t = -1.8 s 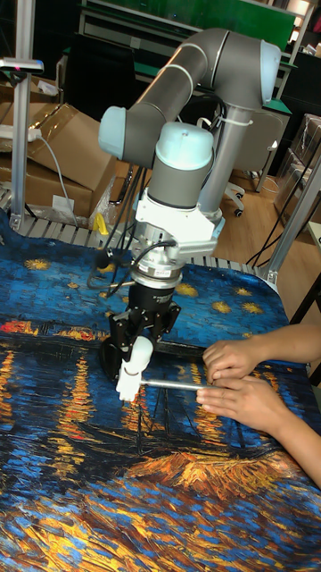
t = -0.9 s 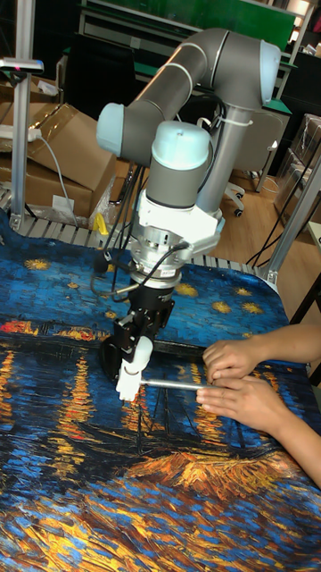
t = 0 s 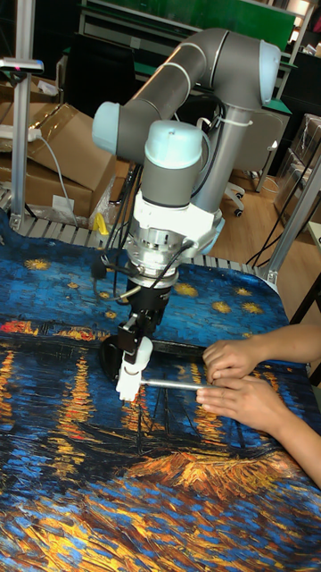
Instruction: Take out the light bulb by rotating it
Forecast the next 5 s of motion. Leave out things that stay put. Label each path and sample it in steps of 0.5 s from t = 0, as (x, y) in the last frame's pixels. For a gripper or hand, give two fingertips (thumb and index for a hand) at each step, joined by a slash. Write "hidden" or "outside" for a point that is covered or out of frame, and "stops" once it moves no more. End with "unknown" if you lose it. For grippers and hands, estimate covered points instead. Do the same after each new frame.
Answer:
black two-finger gripper: (130, 363)/(143, 349) (131, 365)/(142, 350) (132, 366)/(140, 350) (132, 367)/(139, 351) (131, 370)/(138, 349) (128, 368)/(139, 347) (126, 362)/(142, 346) (125, 358)/(148, 347) (124, 354)/(153, 349) (125, 354)/(156, 352) (125, 355)/(156, 354)

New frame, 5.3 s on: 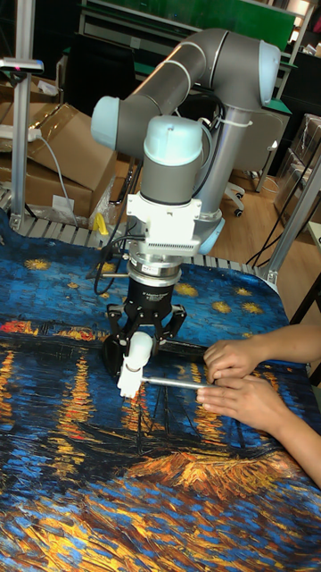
white light bulb: (138, 352) (138, 351) (137, 351) (137, 351) (136, 352) (136, 353) (136, 354) (136, 356) (136, 359) (135, 357) (134, 356)
white bulb socket: (130, 378) (130, 377) (130, 377) (130, 377) (130, 377) (129, 378) (128, 380) (128, 382) stops
black two-finger gripper: (125, 355)/(154, 355) (124, 355)/(153, 355) (124, 354)/(152, 355) (124, 354)/(151, 354) (127, 356)/(147, 351) (129, 359)/(143, 348) (130, 361)/(139, 345) (125, 366)/(137, 346) (119, 370)/(134, 347) (117, 363)/(138, 347) (115, 357)/(140, 348)

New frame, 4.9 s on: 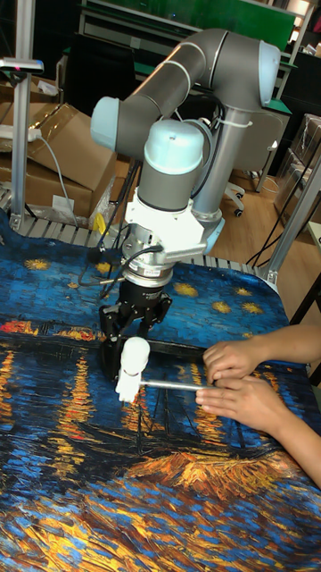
white bulb socket: (128, 382) (129, 381) (129, 378) (130, 377) (130, 377) (130, 377) (130, 376) (130, 376) (130, 376) (131, 378) (131, 381)
black two-finger gripper: (115, 357)/(140, 348) (117, 354)/(144, 348) (119, 350)/(148, 348) (120, 348)/(151, 348) (121, 349)/(152, 349) (121, 350)/(153, 350) (121, 350)/(153, 351) (121, 351)/(152, 352) (121, 352)/(152, 353) (123, 354)/(152, 353) (126, 357)/(153, 352)

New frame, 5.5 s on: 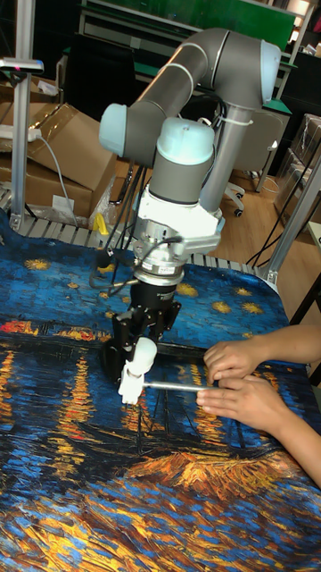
white light bulb: (141, 357) (140, 360) (139, 362) (138, 361) (137, 357) (135, 353) (147, 351) (163, 350) (169, 354) (172, 359) (166, 361)
white bulb socket: (131, 384) (131, 388) (131, 392) (131, 392) (131, 391) (130, 389) (131, 388) stops
black two-finger gripper: (128, 360)/(153, 351) (130, 364)/(149, 351) (132, 367)/(144, 352) (131, 366)/(142, 349) (129, 361)/(141, 346) (126, 355)/(140, 342) (136, 352)/(156, 343) (150, 348)/(176, 345) (155, 351)/(183, 350) (158, 356)/(186, 355) (156, 356)/(185, 355)

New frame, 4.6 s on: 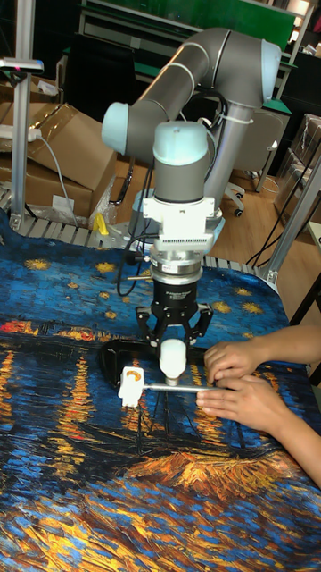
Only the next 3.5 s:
white light bulb: (173, 360) (164, 361) (152, 361) (141, 361) stops
black two-finger gripper: (159, 357)/(187, 356) (155, 356)/(185, 354) (149, 355)/(182, 352) (144, 353)/(179, 349) (137, 347)/(166, 345) (131, 340)/(149, 340) (127, 335)/(139, 336) (128, 326)/(135, 327)
human hand on the left: (216, 384)/(198, 395) (216, 384)/(198, 395) (216, 384)/(198, 395) (216, 384)/(198, 395) (217, 382)/(200, 392) (218, 380)/(202, 388) (219, 379)/(204, 386) outside

